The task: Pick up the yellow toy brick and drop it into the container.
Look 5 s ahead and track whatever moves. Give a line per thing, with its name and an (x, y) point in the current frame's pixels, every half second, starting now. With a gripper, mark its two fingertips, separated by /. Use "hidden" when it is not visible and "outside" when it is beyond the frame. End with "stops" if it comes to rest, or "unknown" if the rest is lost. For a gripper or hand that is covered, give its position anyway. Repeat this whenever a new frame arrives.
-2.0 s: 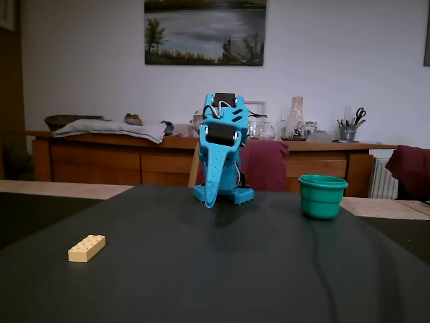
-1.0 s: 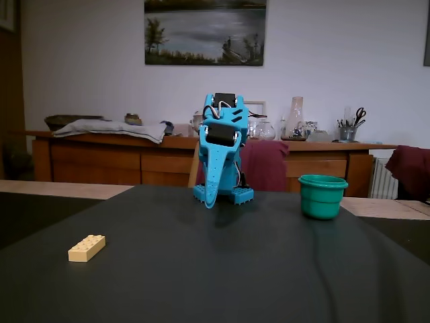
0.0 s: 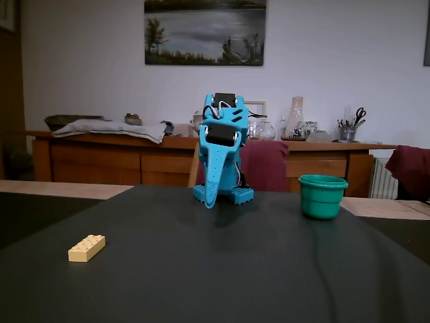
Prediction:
gripper: (210, 200)/(210, 200) (210, 200)/(210, 200) (210, 200)/(210, 200) (210, 200)/(210, 200) (210, 200)/(210, 200) (210, 200)/(210, 200) (210, 200)/(210, 200) (209, 195)/(209, 195) (205, 107)/(205, 106) (213, 81)/(214, 81) (140, 122)/(140, 122)

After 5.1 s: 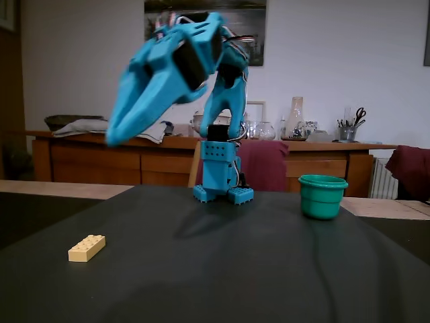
yellow toy brick: (87, 248) (87, 248) (87, 248) (87, 248) (87, 248) (87, 248) (87, 248) (87, 248) (87, 248) (90, 249) (119, 226)
gripper: (112, 139)/(113, 139) (72, 210)/(73, 210) (75, 221)/(101, 230) (68, 220)/(105, 233) (55, 252)/(91, 267) (50, 250)/(86, 265) (77, 240)/(110, 250) (76, 242)/(111, 252) (76, 248)/(112, 259) (81, 251)/(106, 258) (83, 252)/(90, 254)

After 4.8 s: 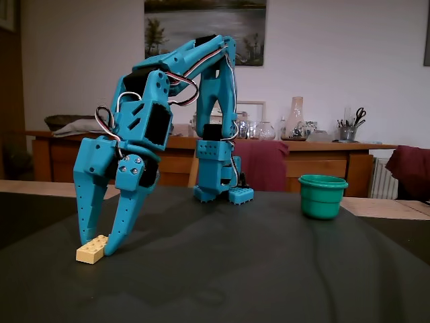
yellow toy brick: (94, 249) (156, 192) (234, 141) (292, 138) (313, 157) (319, 164) (321, 165) hidden hidden hidden hidden
gripper: (82, 252)/(90, 255) (128, 217)/(135, 219) (238, 125)/(245, 124) (296, 149)/(302, 149) (307, 154)/(313, 154) (315, 166)/(320, 166) (315, 166)/(321, 166) (316, 167)/(326, 166) (336, 101)/(336, 101) (239, 39)/(239, 39) (231, 136)/(231, 136)

